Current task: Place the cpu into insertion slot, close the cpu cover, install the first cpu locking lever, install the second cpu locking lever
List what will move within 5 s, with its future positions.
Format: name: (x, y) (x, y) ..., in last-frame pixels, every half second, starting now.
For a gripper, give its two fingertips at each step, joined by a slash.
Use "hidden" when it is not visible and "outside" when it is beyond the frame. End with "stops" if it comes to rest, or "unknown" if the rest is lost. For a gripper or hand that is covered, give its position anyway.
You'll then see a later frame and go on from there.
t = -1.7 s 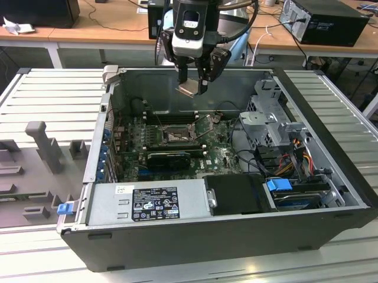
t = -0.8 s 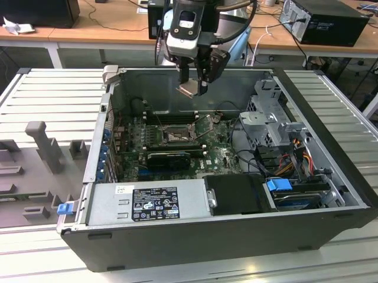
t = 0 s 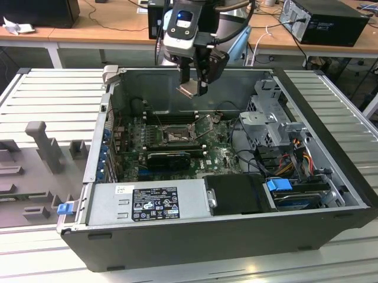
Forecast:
square silver CPU: (191, 88) (191, 89) (191, 90) (191, 91) (191, 93) (192, 93) (192, 95) (193, 96) (193, 98) (193, 101) (192, 106)
gripper: (201, 95)/(186, 85) (201, 95)/(187, 85) (200, 97)/(187, 86) (200, 99)/(187, 88) (200, 100)/(187, 89) (200, 101)/(188, 90) (199, 103)/(189, 91) (198, 105)/(191, 92) (197, 106)/(192, 94) (196, 109)/(192, 97) (196, 114)/(192, 101)

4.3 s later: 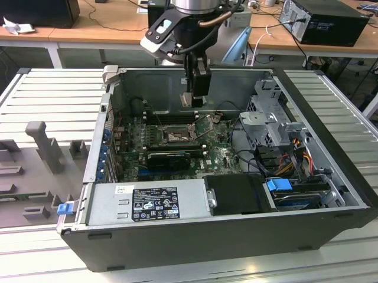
square silver CPU: (193, 98) (192, 104) (191, 108) (191, 111) (190, 114) (188, 117) (187, 119) (185, 121) (183, 122) (181, 124) (180, 126)
gripper: (196, 108)/(192, 95) (196, 112)/(192, 99) (195, 117)/(192, 105) (195, 120)/(191, 107) (193, 123)/(190, 110) (191, 126)/(188, 113) (190, 127)/(188, 115) (186, 130)/(184, 117) (184, 130)/(182, 118) (182, 131)/(180, 119) (181, 134)/(179, 122)

